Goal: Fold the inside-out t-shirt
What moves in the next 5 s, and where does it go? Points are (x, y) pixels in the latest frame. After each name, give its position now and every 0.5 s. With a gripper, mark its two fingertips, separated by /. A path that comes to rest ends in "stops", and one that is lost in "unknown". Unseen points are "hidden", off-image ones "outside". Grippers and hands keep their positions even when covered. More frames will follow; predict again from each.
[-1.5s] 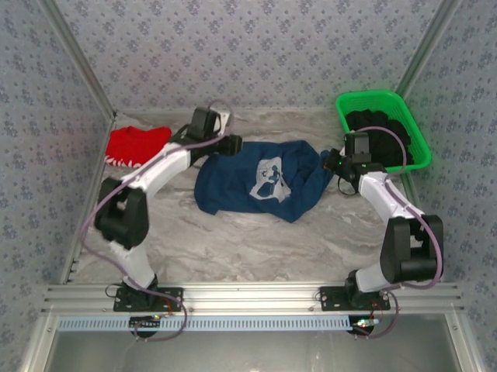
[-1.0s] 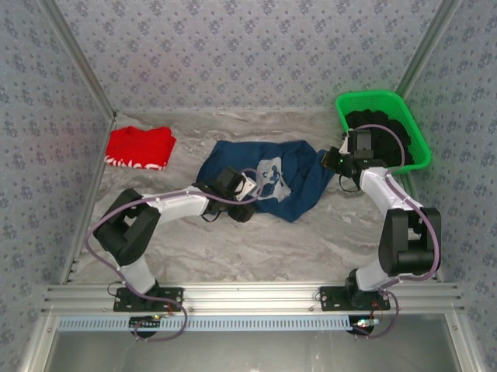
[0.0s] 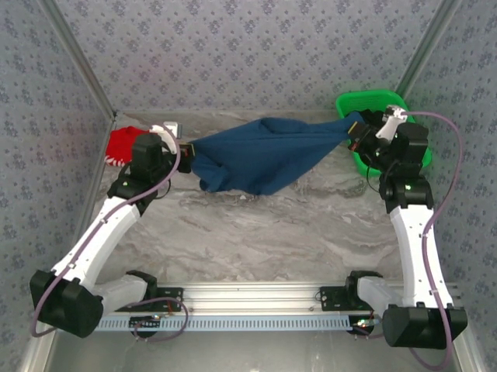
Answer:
navy blue t-shirt: (262, 153) (252, 161) (242, 170) (235, 175) (235, 175) (234, 175) (232, 175) stops
robot's left gripper: (189, 146)/(189, 146) (168, 105)/(168, 105) (177, 123)/(177, 123) (208, 212)/(220, 212) (258, 177)/(272, 185) (267, 180)/(268, 181) (261, 167)/(261, 167) (261, 171)/(262, 172) (251, 177)/(252, 177) (239, 178)/(251, 185) (265, 201)/(271, 207)
robot's right gripper: (355, 125)/(355, 125) (331, 89)/(331, 90) (332, 121)/(335, 122) (305, 198)/(319, 201) (308, 181)/(321, 185) (310, 185)/(323, 189) (287, 181)/(299, 178) (275, 187)/(287, 181) (282, 175)/(282, 174) (277, 184)/(277, 184) (279, 179)/(280, 179)

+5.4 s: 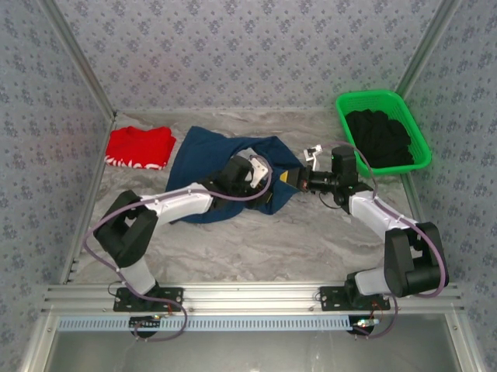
robot's left gripper: (261, 188)/(268, 194) (267, 182)/(274, 188) (267, 186)/(267, 186) (261, 190)/(261, 190) (261, 188)/(261, 188) (261, 188)/(261, 188) (248, 179)/(248, 179) (241, 182)/(251, 188) (256, 191)/(261, 196) (260, 189)/(260, 189) (253, 170)/(253, 170)
robot's right gripper: (281, 177)/(281, 178) (281, 177)/(281, 178) (291, 174)/(291, 174) (291, 181)/(300, 179) (272, 196)/(278, 192) (270, 191)/(270, 191) (274, 188)/(274, 188) (271, 179)/(271, 179) (273, 176)/(273, 176) (279, 175)/(279, 175) (285, 166)/(285, 166)

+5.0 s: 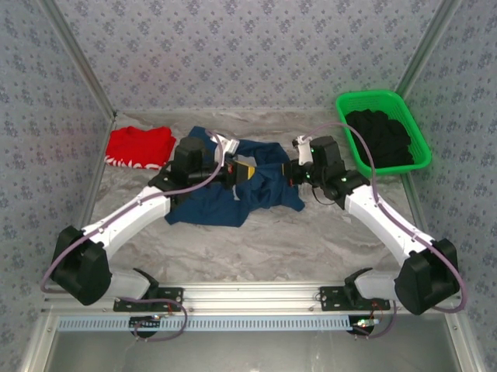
robot's left gripper: (253, 169)/(253, 169) (248, 163)/(248, 163) (252, 166)/(252, 166) (252, 167)/(252, 167) (251, 163)/(252, 163) (243, 177)/(252, 179) (258, 182)/(267, 186) (247, 175)/(247, 175) (242, 176)/(250, 179) (258, 172)/(273, 182) (273, 180)/(273, 180)
robot's right gripper: (285, 166)/(286, 166) (266, 185)/(273, 180) (247, 188)/(253, 183) (248, 181)/(250, 179) (259, 176)/(259, 176) (270, 155)/(271, 155) (271, 152)/(271, 152) (297, 147)/(297, 147) (285, 158)/(285, 158) (276, 157)/(276, 157) (285, 158)/(286, 158)

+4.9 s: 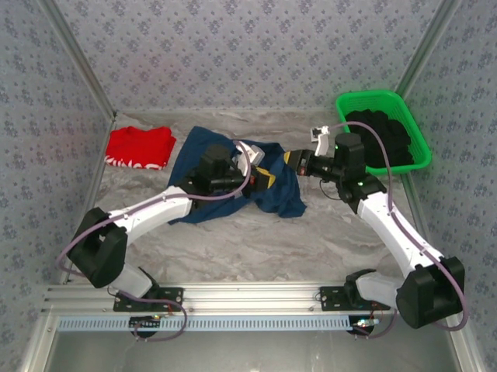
robot's left gripper: (274, 178)/(274, 178) (263, 177)/(263, 177) (262, 176)/(262, 176) (262, 176)/(262, 176) (262, 176)/(262, 176) (255, 176)/(255, 176) (250, 174)/(251, 175) (237, 183)/(248, 188) (247, 183)/(258, 188) (257, 173)/(263, 177) (264, 172)/(264, 172)
robot's right gripper: (285, 156)/(285, 156) (286, 173)/(292, 171) (269, 192)/(274, 189) (267, 184)/(275, 180) (269, 180)/(269, 180) (281, 183)/(282, 183) (280, 184)/(280, 184) (275, 177)/(275, 177) (273, 176)/(273, 176) (274, 182)/(274, 182) (285, 177)/(289, 175)

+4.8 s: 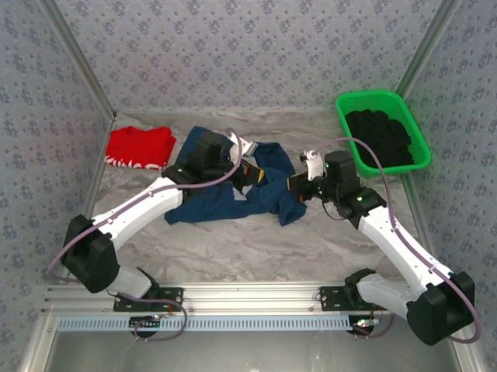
navy blue t-shirt: (232, 180) (232, 180) (232, 180) (236, 183) (239, 187) (239, 188) (239, 188) (244, 183) (247, 171) (245, 163) (255, 203)
robot's left gripper: (263, 173)/(263, 173) (263, 171)/(263, 171) (261, 172)/(261, 172) (277, 201)/(277, 201) (290, 238)/(293, 251) (208, 168)/(225, 168) (192, 153)/(209, 150) (201, 146)/(207, 145) (192, 115)/(192, 115) (183, 168)/(183, 168) (178, 191)/(196, 188)
robot's right gripper: (288, 180)/(288, 180) (285, 183)/(291, 180) (276, 184)/(284, 178) (304, 174)/(315, 173) (311, 180)/(323, 183) (289, 180)/(302, 182) (282, 162)/(295, 163) (289, 159)/(289, 159) (296, 108)/(296, 108) (295, 154)/(295, 153) (266, 186)/(267, 186)

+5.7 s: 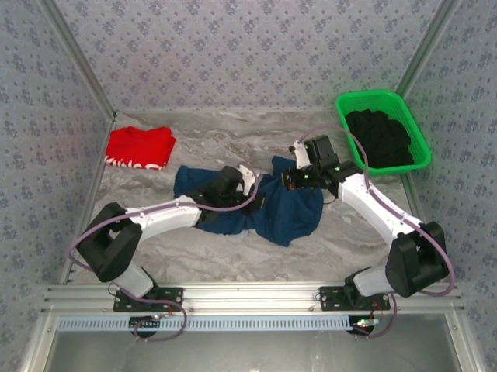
robot's left gripper: (260, 198)/(262, 199) (265, 194)/(265, 194) (266, 193)/(266, 193) (234, 180)/(244, 182) (228, 190)/(246, 191) (255, 199)/(256, 199) stops
robot's right gripper: (284, 179)/(284, 179) (282, 202)/(293, 198) (273, 199)/(282, 197) (270, 192)/(270, 191) (267, 190)/(268, 190) (271, 189)/(271, 189) (289, 186)/(292, 186) (287, 201)/(292, 197) (261, 217)/(263, 214) (272, 197)/(277, 193) (267, 195)/(269, 194)

